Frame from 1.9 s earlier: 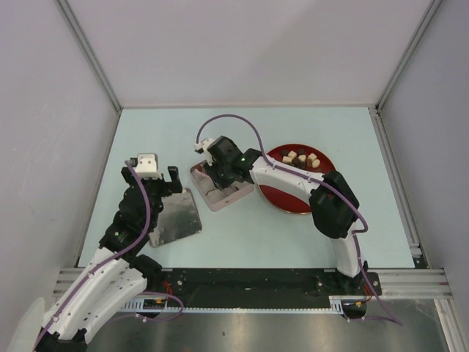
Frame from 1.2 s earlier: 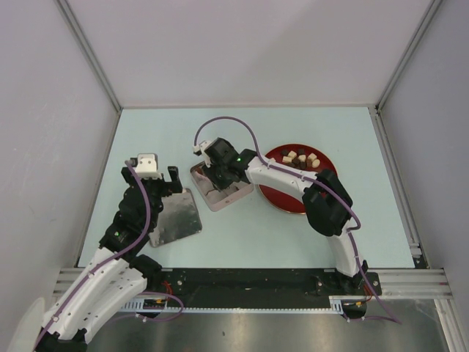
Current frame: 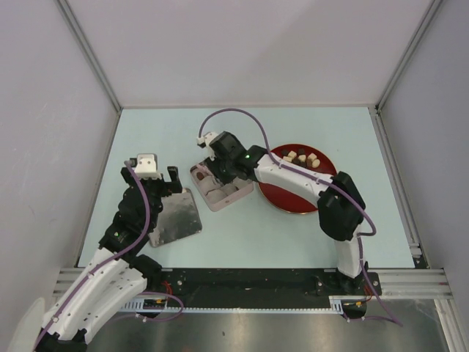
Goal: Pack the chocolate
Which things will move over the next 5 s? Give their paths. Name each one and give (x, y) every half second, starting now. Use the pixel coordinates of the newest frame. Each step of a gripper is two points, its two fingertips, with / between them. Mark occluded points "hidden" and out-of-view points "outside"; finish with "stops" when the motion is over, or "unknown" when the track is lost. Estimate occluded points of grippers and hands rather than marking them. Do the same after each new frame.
white square chocolate: hidden hidden hidden hidden hidden hidden (253, 157) (234, 166) (233, 170) stops
robot's right gripper: (219, 179)/(224, 175) (261, 177)/(269, 174) (291, 194)/(300, 193) (294, 194)/(302, 193) (292, 194)/(299, 194) (288, 193)/(295, 191) (260, 176)/(266, 174) (245, 183)/(250, 180) (246, 187)/(251, 184) (245, 187)/(251, 183) (247, 179)/(254, 175)

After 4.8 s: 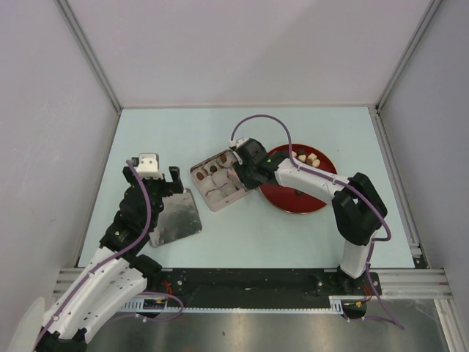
white square chocolate: hidden hidden hidden hidden hidden hidden hidden hidden hidden (277, 156) (242, 160)
robot's left gripper: (148, 168)/(177, 168) (148, 168)/(177, 168) (147, 168)/(176, 167) (147, 168)/(176, 167) (147, 168)/(176, 167) (147, 168)/(176, 167) (146, 167)/(175, 167) (146, 167)/(175, 167) (147, 167)/(176, 167) (144, 169)/(173, 166) (135, 174)/(164, 170)
robot's right gripper: (245, 186)/(252, 182) (262, 168)/(270, 165) (297, 182)/(306, 182) (304, 190)/(314, 191) (301, 188)/(310, 189) (302, 190)/(309, 192) (306, 189)/(312, 191) (307, 189)/(312, 190) (309, 183)/(315, 184) (294, 180)/(300, 179) (250, 180)/(255, 178)

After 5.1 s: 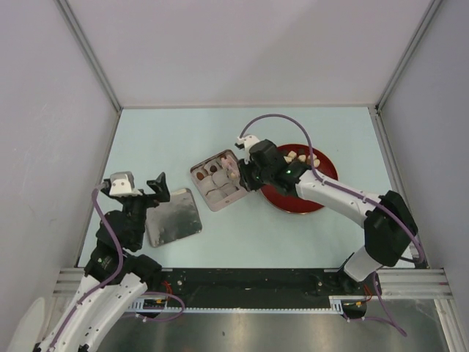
white square chocolate: (227, 162) (221, 171) (218, 177) stops
robot's right gripper: (242, 182)/(246, 180) (233, 191)/(237, 188) (236, 195)/(240, 192) (235, 195)/(242, 190) (242, 184)/(250, 179) (278, 176)/(287, 174) (309, 185)/(318, 186) (319, 183)/(329, 184) (318, 186)/(327, 186) (313, 187)/(321, 188) (313, 188)/(321, 188)

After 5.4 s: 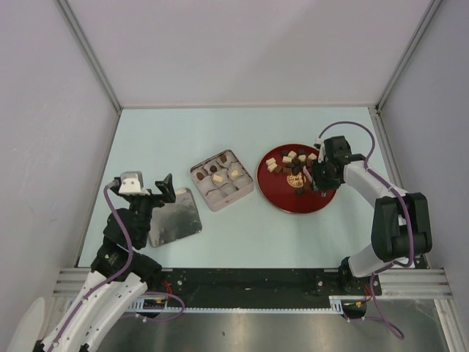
brown rectangular chocolate: (309, 169) (304, 168) (276, 161) (229, 169) (205, 179) (206, 182) (208, 186) stops
robot's right gripper: (313, 189)/(321, 189) (310, 189)/(317, 188) (287, 183)/(293, 180) (245, 189)/(249, 185) (228, 195)/(231, 190) (228, 198)/(232, 192) (228, 198)/(232, 191) (227, 191)/(231, 185) (257, 175)/(264, 170) (291, 183)/(300, 182) (297, 185)/(305, 186)

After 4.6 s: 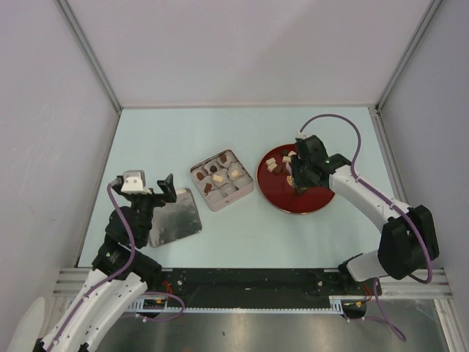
robot's right gripper: (294, 183)/(303, 183) (297, 185)/(305, 185) (298, 184)/(305, 185) (307, 186)/(314, 187) (305, 183)/(313, 184) (304, 185)/(310, 186) (297, 181)/(303, 181) (271, 191)/(276, 188) (257, 196)/(261, 193) stops

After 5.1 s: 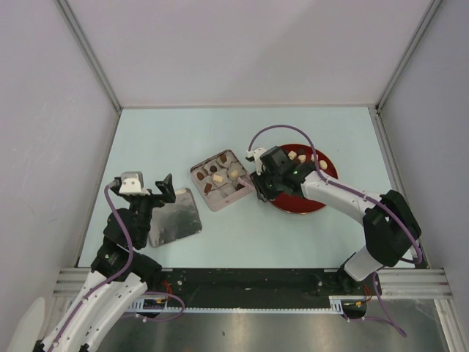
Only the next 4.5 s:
brown square chocolate: hidden hidden (287, 171) (287, 171) hidden hidden (277, 161) (245, 174) (228, 184) (227, 186)
robot's right gripper: (259, 196)/(265, 192) (265, 186)/(271, 182) (291, 181)/(300, 180) (290, 188)/(299, 187) (288, 190)/(296, 189) (291, 187)/(297, 186) (284, 183)/(290, 181) (255, 195)/(260, 192) (243, 204)/(248, 199) (244, 205)/(249, 201)

